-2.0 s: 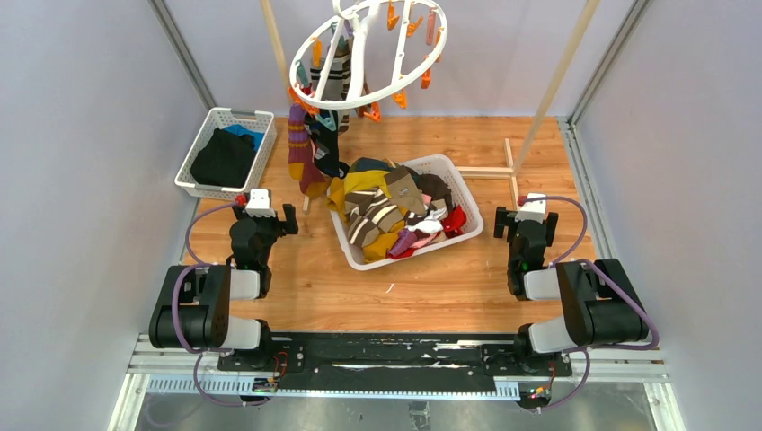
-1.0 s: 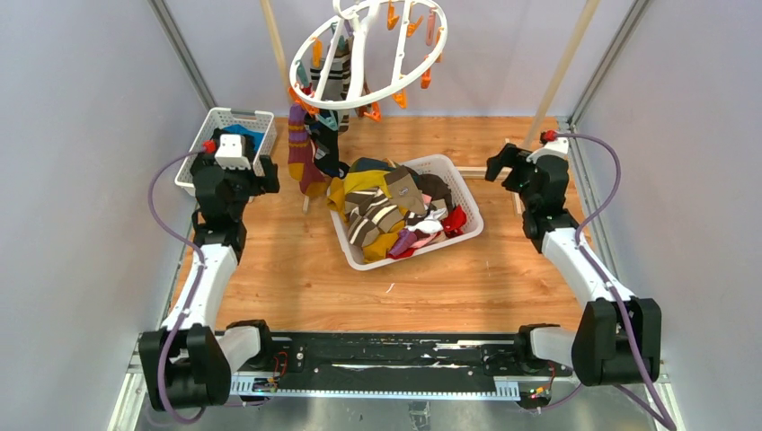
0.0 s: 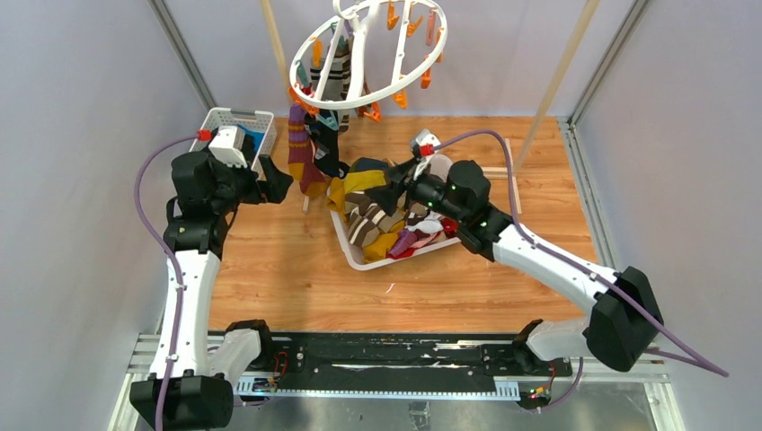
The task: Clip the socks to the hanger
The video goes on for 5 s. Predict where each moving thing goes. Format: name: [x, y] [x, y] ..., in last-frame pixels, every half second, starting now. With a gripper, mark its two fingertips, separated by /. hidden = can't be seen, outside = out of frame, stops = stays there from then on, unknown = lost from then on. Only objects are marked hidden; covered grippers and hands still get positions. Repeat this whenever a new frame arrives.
robot's left gripper: [259, 175]/[292, 177] [264, 165]/[295, 170] [266, 155]/[296, 160] [267, 154]/[297, 159] [268, 153]/[297, 157] [271, 140]/[298, 140] [296, 114]/[318, 114] [305, 105]/[321, 104] [309, 118]/[322, 118] [310, 112]/[322, 112] [314, 110]/[315, 110]
robot's right gripper: [366, 189]/[382, 171] [326, 139]/[345, 123] [321, 130]/[338, 112] [316, 127]/[327, 116] [321, 121]/[323, 118] [321, 123]/[323, 121] [315, 119]/[317, 117] [313, 118]/[315, 116] [308, 121]/[311, 118] [308, 121]/[310, 119] [300, 134]/[315, 120]

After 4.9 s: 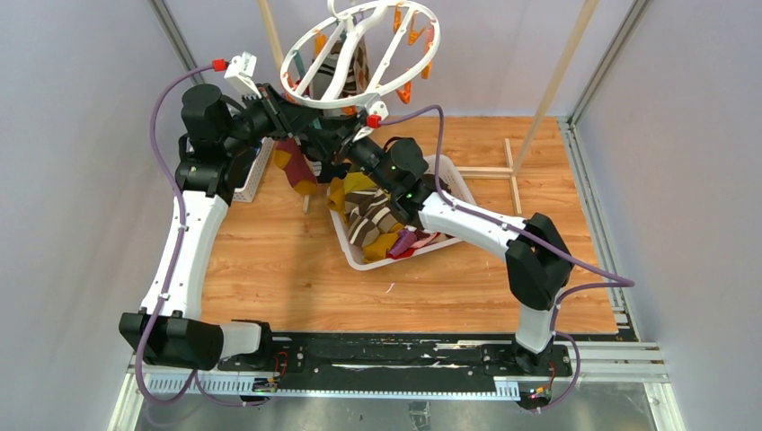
plain tan sock: hidden [404, 192] [404, 192] [404, 192] [404, 192] [404, 192] [402, 193] [407, 183] [430, 172] [390, 210] [389, 241]
robot's right gripper: [302, 128]/[313, 119] [343, 162]/[370, 143] [402, 201]/[425, 196] [390, 184]/[405, 181] [382, 177]/[400, 174] [385, 175]/[396, 173] [392, 169]/[392, 168] [402, 137]/[403, 137] [421, 116]/[421, 116] [368, 161]/[369, 161] [397, 193]/[398, 193]

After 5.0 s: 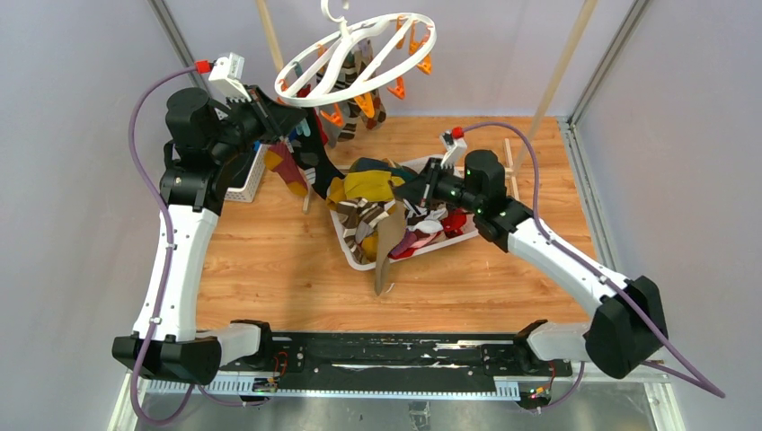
plain tan sock: [389, 240] [392, 243] [394, 243] [388, 232] [363, 220] [349, 212] [348, 214] [337, 209] [336, 207] stops
robot's left gripper: [302, 111]/[303, 111] [302, 111]/[303, 111] [302, 112]/[304, 112] [302, 112]/[304, 112] [303, 114]/[304, 114] [307, 118]/[308, 117] [311, 119]/[312, 119] stops
robot's right gripper: [395, 190]/[395, 190] [410, 206]/[419, 207] [417, 204]/[419, 204] [401, 185]/[402, 185] [338, 171]/[339, 170] [323, 156]/[323, 156] [316, 154]/[316, 154] [309, 149]/[309, 148] [312, 146]/[312, 145] stops

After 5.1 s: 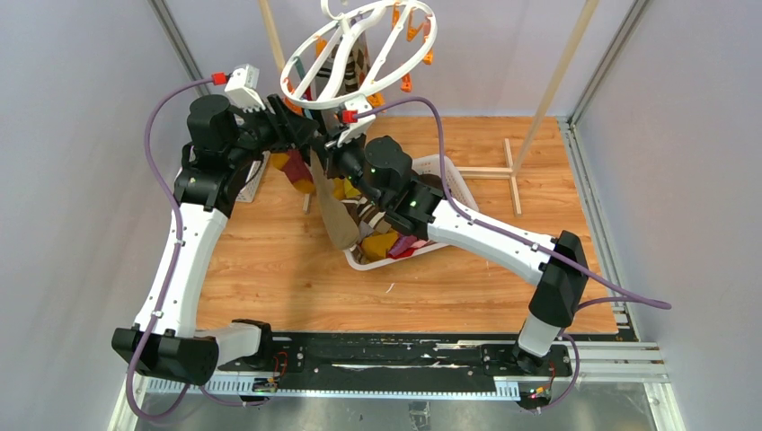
plain tan sock: [332, 202] [333, 193] [326, 178] [322, 171] [321, 171] [321, 171] [321, 171] [320, 171] [317, 171] [313, 168] [310, 163]
robot's left gripper: [304, 124]/[318, 123] [291, 123]/[314, 121] [292, 123]/[310, 123] [297, 128]/[311, 129] [297, 133]/[312, 134] [295, 132]/[312, 134] [294, 132]/[311, 135] [293, 130]/[310, 133] [289, 129]/[309, 131] [287, 118]/[310, 116] [304, 108]/[320, 106]
robot's right gripper: [311, 139]/[312, 139] [302, 148]/[329, 134] [354, 138]/[377, 128] [342, 128]/[358, 120] [341, 124]/[348, 116] [343, 121]/[344, 117] [340, 124]/[341, 120] [333, 129]/[333, 126] [322, 129]/[323, 127] [310, 126]/[313, 124] [308, 123]/[312, 121]

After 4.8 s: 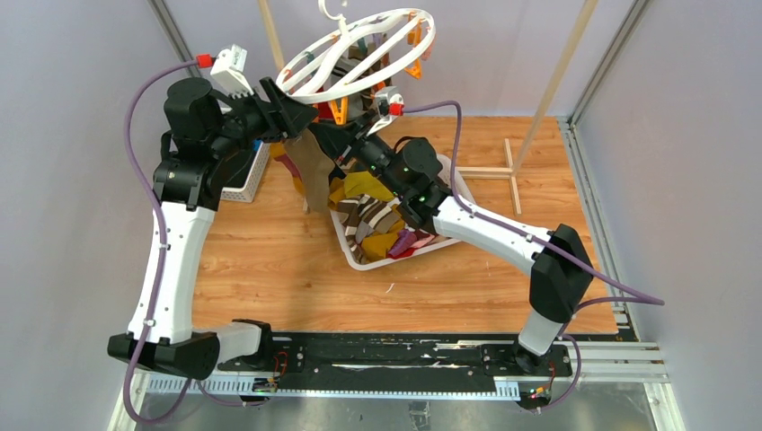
brown and white striped sock: [366, 218] [366, 218] [366, 218] [366, 218] [366, 218] [366, 218] [366, 218] [366, 219] [369, 218] [368, 219] [382, 211]
robot's right gripper: [309, 124]/[313, 122] [308, 121]/[311, 119] [306, 121]/[310, 119] [304, 121]/[307, 119] [312, 148]/[337, 135] [354, 183]/[376, 176] [337, 231]/[353, 224] [350, 206]/[350, 206] [376, 189]/[386, 187] [347, 214]/[352, 213] [397, 178]/[397, 178]

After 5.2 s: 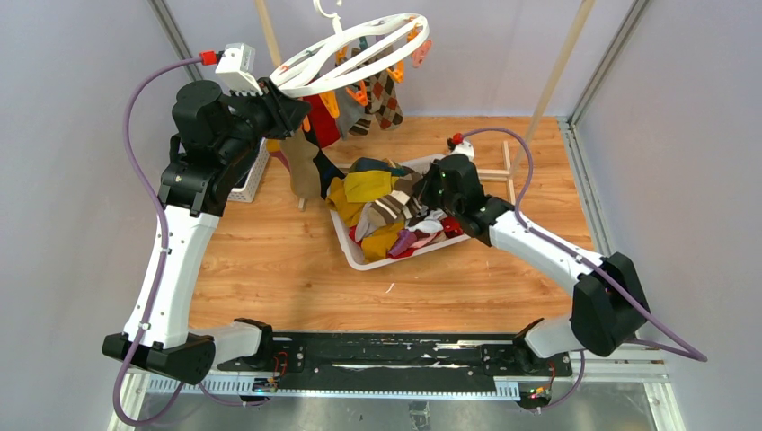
brown and white striped sock: [388, 207] [388, 206] [380, 217] [371, 231] [372, 232] [374, 231] [375, 230] [374, 229] [371, 227] stops
robot's right gripper: [415, 186]/[415, 186] [413, 186]/[413, 186] [405, 145]/[406, 145] [354, 238]/[361, 233] [382, 215]/[401, 215] [393, 207]/[407, 214] [394, 213]/[407, 220] [394, 212]/[404, 219] [389, 202]/[393, 206] [387, 201]/[392, 207] [387, 197]/[388, 197]

